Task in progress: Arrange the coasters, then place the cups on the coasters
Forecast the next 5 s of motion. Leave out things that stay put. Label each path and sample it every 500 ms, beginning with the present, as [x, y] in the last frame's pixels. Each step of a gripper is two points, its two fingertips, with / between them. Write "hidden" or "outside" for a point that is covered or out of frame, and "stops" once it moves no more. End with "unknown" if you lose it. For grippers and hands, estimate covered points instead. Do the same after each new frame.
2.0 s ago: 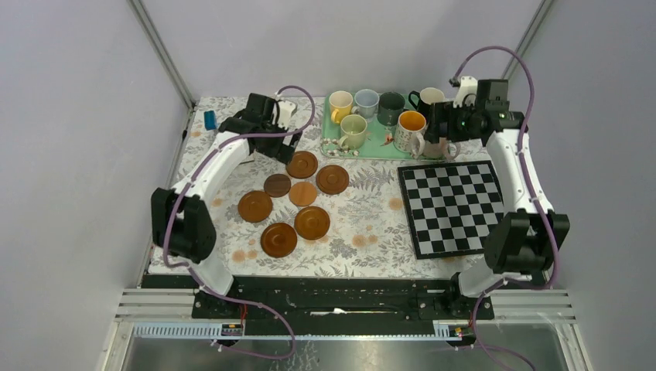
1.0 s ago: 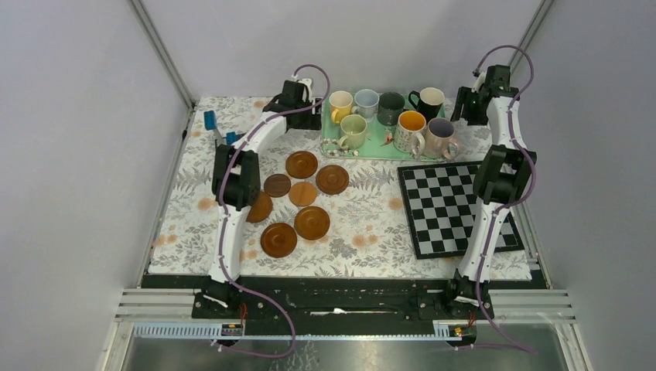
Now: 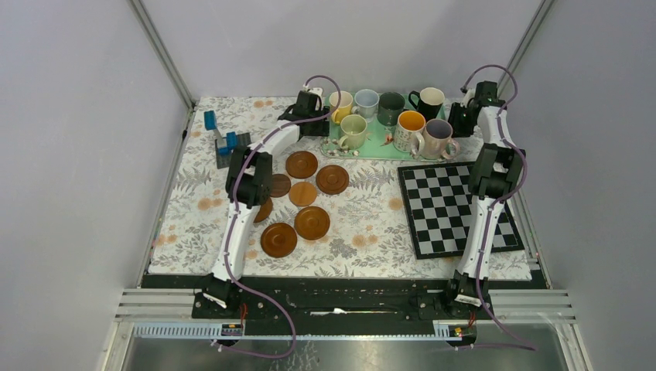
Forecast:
green tray: [385, 127] [385, 127] [363, 126] [340, 125] [334, 126] stops
yellow mug: [340, 106] [340, 106] [316, 106] [294, 106] [288, 107] stops
pale blue mug: [366, 104] [366, 104] [341, 102] [320, 103] [314, 104] stops
dark green mug: [391, 108] [391, 108] [367, 106] [345, 106] [339, 107] stops
black mug with cream interior: [428, 102] [428, 102] [404, 101] [382, 100] [376, 100] stops
light green mug: [353, 131] [353, 131] [329, 131] [306, 132] [301, 133] stops
patterned mug with orange interior: [410, 132] [410, 132] [385, 130] [363, 129] [356, 130] stops
pink mug with purple interior: [438, 138] [437, 138] [412, 137] [389, 135] [384, 135] stops
chessboard: [458, 208] [458, 208] [458, 208] [458, 208] [458, 208] [458, 208] [458, 208] [458, 208] [456, 206] [455, 189] [454, 162]
robot's left gripper: [313, 131]/[327, 132] [317, 131]/[323, 131] [298, 132]/[300, 132] [275, 134]/[277, 134] [268, 135]/[271, 135] [248, 130]/[268, 127] [231, 116]/[259, 112] [233, 132]/[261, 129] [232, 133]/[259, 128] [227, 129]/[254, 123] [229, 136]/[256, 133]
robot's right gripper: [442, 134]/[449, 136] [443, 136]/[444, 137] [419, 133]/[420, 133] [395, 133]/[396, 133] [390, 133]/[391, 133] [395, 118]/[409, 119] [441, 168]/[469, 162] [456, 248]/[483, 234] [458, 258]/[485, 245] [452, 240]/[480, 231] [445, 191]/[471, 183]

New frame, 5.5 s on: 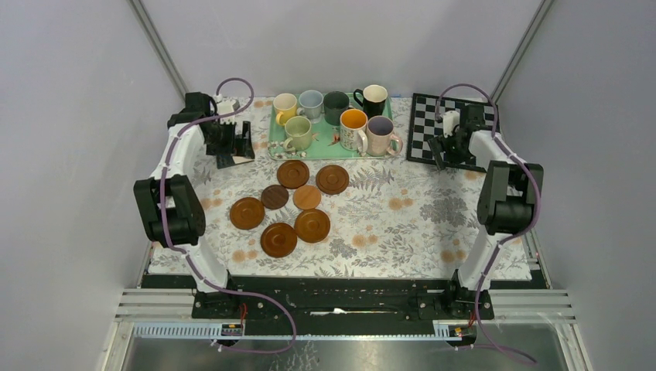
large brown coaster: [293, 174] [293, 174] [293, 174] [293, 174] [293, 174] [293, 174] [294, 175] [324, 185] [358, 197] stops
large brown coaster: [332, 179] [332, 179] [332, 179] [333, 180] [346, 188] [372, 198] [393, 200] [408, 199] [421, 198] stops
small light wooden coaster: [306, 197] [306, 197] [306, 197] [306, 197] [306, 197] [307, 197] [307, 198] [332, 210] [360, 224] stops
robot's left gripper: [230, 155]/[254, 156] [240, 190]/[260, 195] [237, 187]/[257, 192] [236, 181]/[257, 186] [241, 176]/[260, 184] [278, 176]/[290, 188] [297, 174]/[309, 186] [334, 190]/[339, 201] [368, 199]/[371, 211] [338, 193]/[345, 212] [309, 211]/[314, 231]
robot's right gripper: [438, 168]/[462, 158] [370, 181]/[384, 161] [331, 186]/[339, 172] [332, 182]/[338, 172] [349, 193]/[354, 184] [381, 198]/[388, 190] [398, 201]/[406, 194] [415, 200]/[423, 194] [425, 199]/[434, 194] [423, 203]/[436, 196] [383, 202]/[395, 192]

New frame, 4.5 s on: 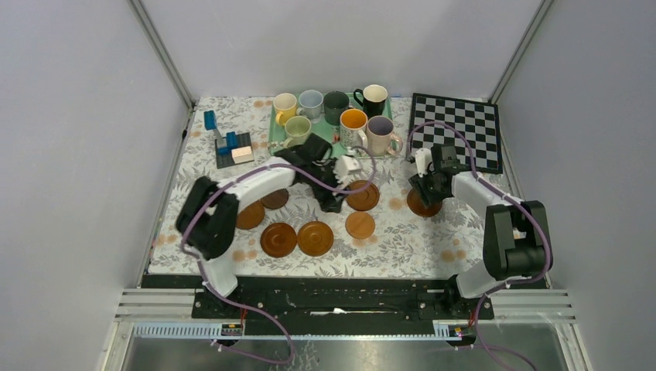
large brown coaster: [362, 195] [362, 195] [364, 196] [371, 195] [391, 200] [397, 204] [406, 202] [407, 202] [405, 201] [401, 197] [401, 196]
large brown coaster: [424, 201] [424, 201] [424, 201] [424, 201] [425, 201] [431, 201] [440, 199] stops
large brown coaster: [315, 238] [315, 238] [315, 238] [317, 234] [324, 217] [337, 201] [353, 198] [355, 198] [356, 198] [357, 198] [365, 197]
robot's left gripper: [334, 193]/[341, 211] [310, 211]/[314, 231] [310, 210]/[313, 230] [315, 208]/[318, 221] [327, 192]/[331, 202] [345, 183]/[350, 192] [363, 182]/[369, 191] [356, 169]/[366, 182] [339, 188]/[344, 203] [338, 193]/[341, 207] [346, 192]/[349, 207]
robot's right gripper: [422, 203]/[436, 195] [382, 202]/[394, 191] [360, 199]/[372, 188] [371, 196]/[382, 186] [395, 202]/[406, 193] [402, 204]/[414, 195] [412, 200]/[424, 192] [413, 202]/[426, 192] [415, 220]/[424, 211] [411, 212]/[419, 204] [411, 214]/[421, 205]

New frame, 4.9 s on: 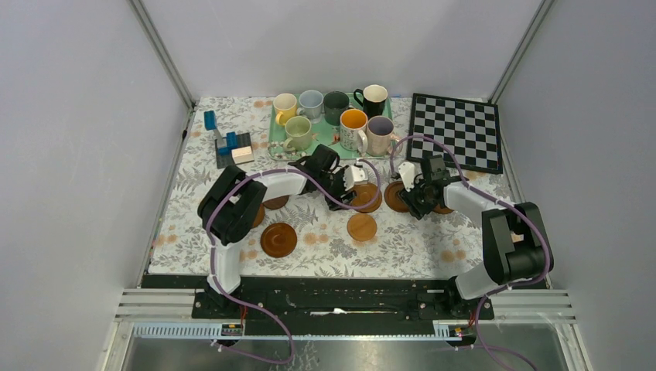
small light wooden coaster: [362, 226] [362, 226] [362, 226] [362, 228] [335, 223] [319, 224] [305, 213] [284, 204] [266, 204] hidden [266, 208]
small dark wooden coaster: [275, 197] [275, 197] [275, 197] [275, 197] [275, 197] [275, 197] [272, 196] [265, 190] hidden [256, 183] [256, 183]
robot's left gripper: [347, 193]/[350, 207] [303, 169]/[313, 185] [258, 173]/[274, 182] [255, 183]/[272, 191] [249, 182]/[266, 189] [251, 183]/[267, 188] [251, 186]/[265, 189] [228, 166]/[245, 166] [210, 183]/[228, 181] [213, 198]/[230, 199] [216, 211]/[233, 217]
robot's right gripper: [411, 214]/[420, 205] [386, 220]/[393, 208] [363, 226]/[369, 214] [354, 230]/[357, 222] [325, 223]/[327, 215] [308, 226]/[310, 218] [294, 212]/[297, 205] [272, 204]/[275, 196] [257, 211]/[262, 198] [269, 236]/[275, 217] [278, 238]/[283, 221]

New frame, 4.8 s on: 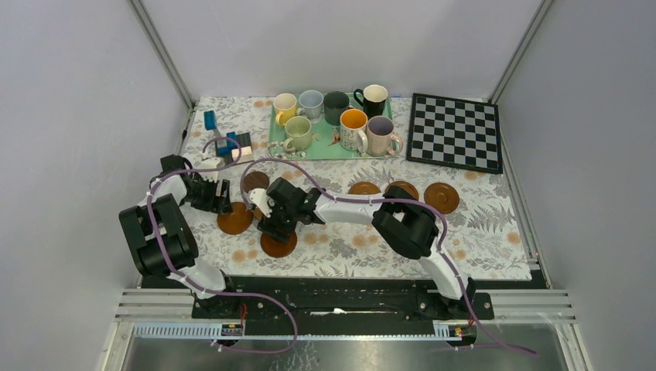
small light wooden coaster: [266, 208] [266, 208] [266, 208] [266, 207] [262, 205] [256, 205] [255, 205] stops
large brown coaster: [235, 217] [237, 220] [249, 233] [273, 239] [287, 217] [288, 201] stops
large brown coaster: [279, 240] [283, 237] [306, 223] [319, 211] [324, 204] stops
robot's left gripper: [214, 206]/[232, 210] [220, 217]/[231, 224] [235, 224]/[242, 233] [273, 226]/[276, 236] [284, 201]/[290, 209] [277, 187]/[284, 194] [251, 163]/[265, 169] [245, 171]/[252, 188] [252, 177]/[256, 196] [245, 189]/[251, 203] [230, 199]/[241, 206]
robot's right gripper: [275, 239]/[281, 220] [286, 237]/[291, 224] [310, 222]/[316, 211] [324, 206]/[331, 196] [328, 199]/[335, 191] [329, 195]/[337, 187] [324, 189]/[335, 177] [324, 186]/[336, 173] [334, 182]/[347, 168] stops

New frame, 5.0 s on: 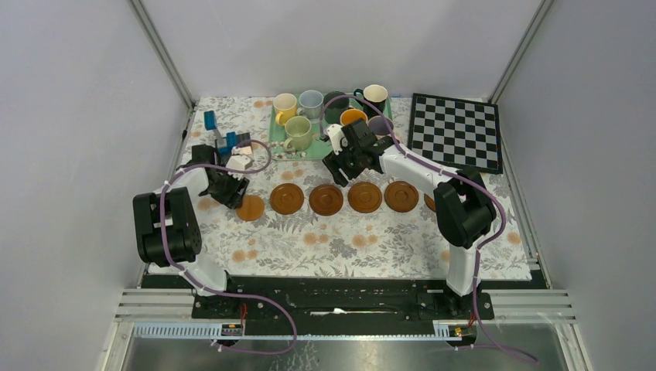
small dark wooden coaster: hidden [224, 192] [221, 195] [221, 196] [221, 196] [216, 200] stops
robot's left gripper: [229, 199]/[240, 206] [223, 198]/[239, 199] [218, 203]/[238, 206] [222, 202]/[237, 204] [222, 198]/[234, 200] [209, 201]/[218, 201] [205, 201]/[219, 201] [227, 206]/[241, 210] [233, 215]/[246, 220] [232, 212]/[246, 216] [229, 172]/[253, 182]
robot's right gripper: [336, 182]/[349, 168] [337, 181]/[350, 168] [337, 181]/[350, 168] [339, 184]/[352, 170] [341, 187]/[353, 173] [342, 189]/[355, 175] [342, 188]/[355, 175] [348, 180]/[363, 166] [357, 167]/[378, 155] [360, 165]/[381, 154] [372, 149]/[396, 138]

